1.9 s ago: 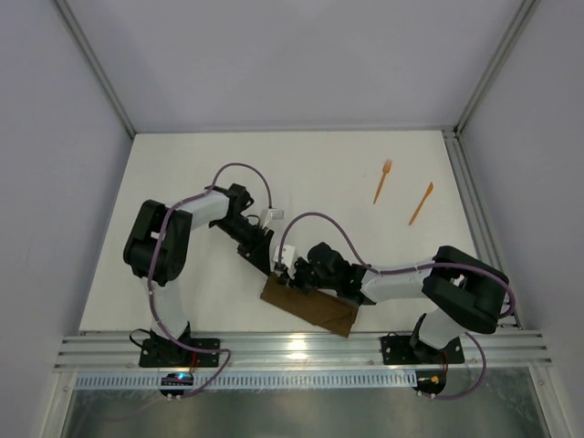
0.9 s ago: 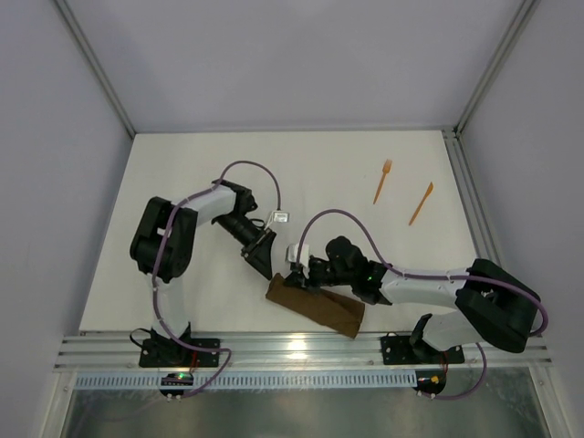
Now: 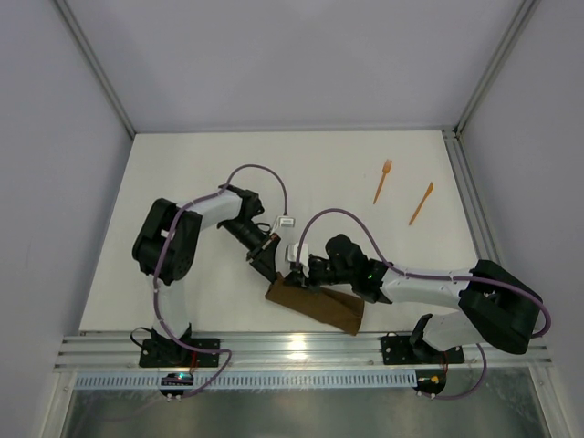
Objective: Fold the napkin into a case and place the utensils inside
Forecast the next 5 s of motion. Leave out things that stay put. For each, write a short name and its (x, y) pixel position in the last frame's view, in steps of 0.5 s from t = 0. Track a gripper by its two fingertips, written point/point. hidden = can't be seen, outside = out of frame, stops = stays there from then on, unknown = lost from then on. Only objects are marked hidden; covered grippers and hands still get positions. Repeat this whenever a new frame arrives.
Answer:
brown folded napkin: (315, 304) (313, 300) (310, 299) (305, 301) (299, 299) (295, 299) stops
robot's left gripper: (276, 281)/(276, 281) (276, 275)/(276, 275) (272, 276)/(272, 276) (268, 269)/(268, 269) (265, 265)/(265, 265) stops
robot's right gripper: (283, 281)/(283, 281) (285, 275)/(286, 274) (292, 280)/(293, 278) (289, 280)/(289, 280) (285, 285)/(290, 280) (281, 288)/(287, 282) (289, 289)/(299, 283) (292, 281)/(304, 276) (287, 292)/(296, 289) (276, 285)/(283, 283) (284, 287)/(284, 287)

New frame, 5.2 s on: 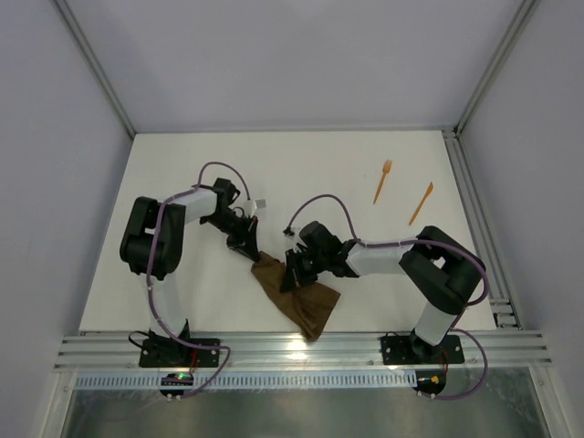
brown folded napkin: (296, 293) (296, 291) (294, 290) (294, 285) (294, 280) (294, 271) (295, 269) (294, 268) (295, 263) (294, 262) (295, 256)
robot's left gripper: (259, 260)/(259, 260) (250, 248)/(256, 250) (251, 258)/(257, 263) (248, 254)/(255, 260) (255, 249)/(255, 250) (258, 248)/(258, 248) (261, 248)/(261, 248) (261, 245)/(261, 245) (259, 243)/(263, 245) (259, 241)/(265, 245) (261, 241)/(261, 241)
robot's right gripper: (282, 290)/(282, 290) (279, 290)/(279, 290) (277, 286)/(277, 286) (275, 281)/(277, 281) (276, 272)/(279, 272) (277, 261)/(277, 261) (278, 259)/(278, 259) (277, 257)/(277, 257) (277, 252)/(277, 252) (277, 252)/(277, 252) (274, 244)/(280, 243)

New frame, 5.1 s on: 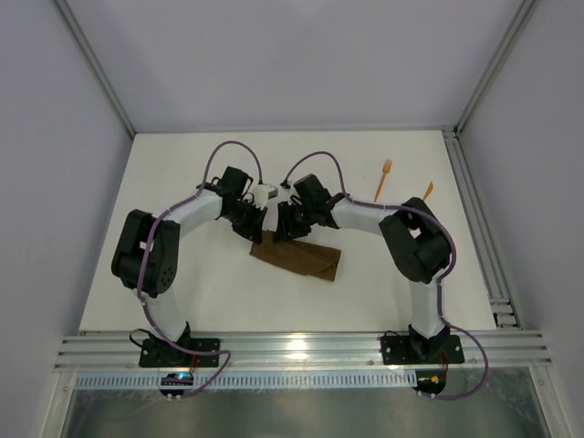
robot's right gripper: (275, 240)/(282, 239) (266, 231)/(274, 229) (266, 238)/(272, 236) (268, 241)/(274, 240) (270, 241)/(276, 240) (270, 237)/(279, 234) (265, 244)/(272, 241) (270, 243)/(278, 240) (269, 242)/(273, 241) stops

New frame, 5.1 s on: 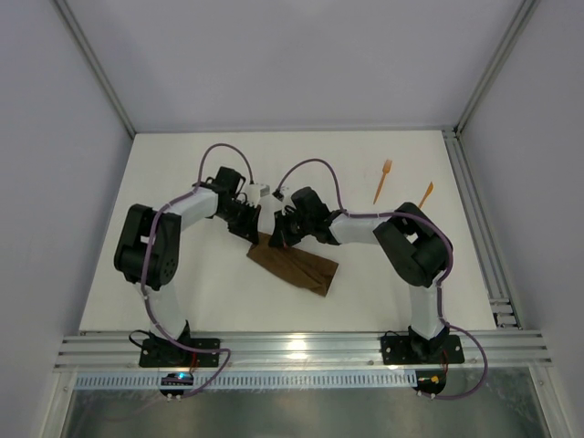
brown folded napkin: (292, 264) (290, 262) (288, 260) (287, 258) (287, 259) (287, 259) (286, 255) (285, 246) (286, 238) stops
robot's right gripper: (270, 244)/(270, 244) (269, 244)/(269, 244) (266, 240)/(266, 240) (263, 238)/(265, 238) (267, 240)/(274, 238) (272, 250)/(278, 248) (273, 248)/(273, 248) (274, 241)/(274, 241) (270, 233)/(270, 233) stops

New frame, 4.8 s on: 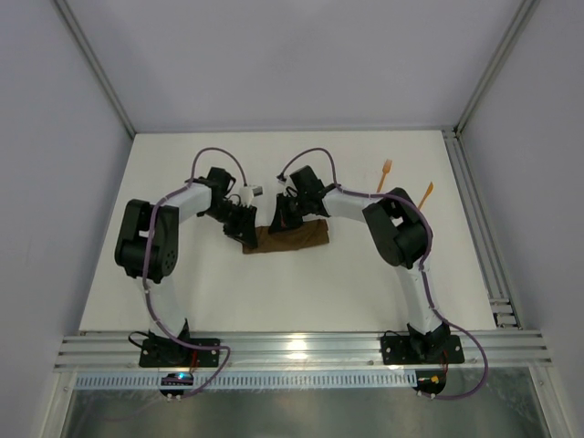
robot's left gripper: (253, 245)/(257, 246) (243, 224)/(248, 227) (246, 235)/(254, 241) (246, 231)/(253, 238) (251, 232)/(252, 233) (252, 231)/(253, 232) (252, 230)/(253, 232) (252, 232)/(257, 238) (248, 214)/(255, 221) (250, 221)/(253, 225) (251, 219)/(251, 219)
robot's right gripper: (271, 233)/(271, 233) (271, 232)/(271, 232) (271, 231)/(271, 231) (270, 230)/(270, 230) (276, 226)/(282, 226) (293, 231)/(304, 230) (305, 230)/(305, 230) (307, 230)/(307, 230) (306, 230)/(306, 230) (306, 230)/(306, 230) (305, 226)/(311, 226)

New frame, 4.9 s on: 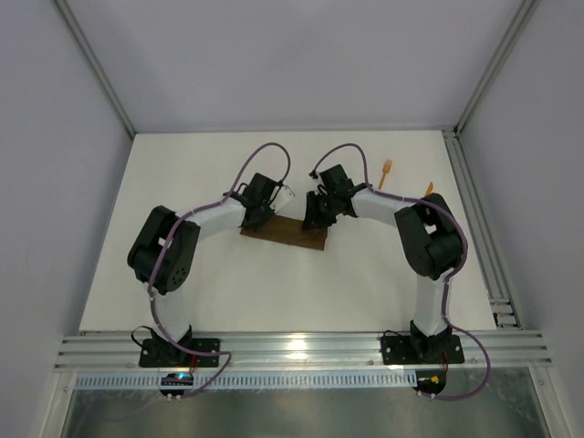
robot's left gripper: (251, 220)/(251, 220) (251, 219)/(251, 219) (251, 218)/(252, 219) (251, 218)/(252, 220) (248, 216)/(255, 222) (246, 213)/(254, 220) (247, 206)/(255, 213) (252, 209)/(254, 210) (249, 213)/(251, 215) (252, 214)/(252, 214) (253, 210)/(256, 213)
robot's right gripper: (304, 229)/(308, 229) (305, 202)/(312, 202) (276, 223)/(276, 223) (261, 223)/(261, 223) (263, 222)/(263, 222) (261, 220)/(261, 220) stops

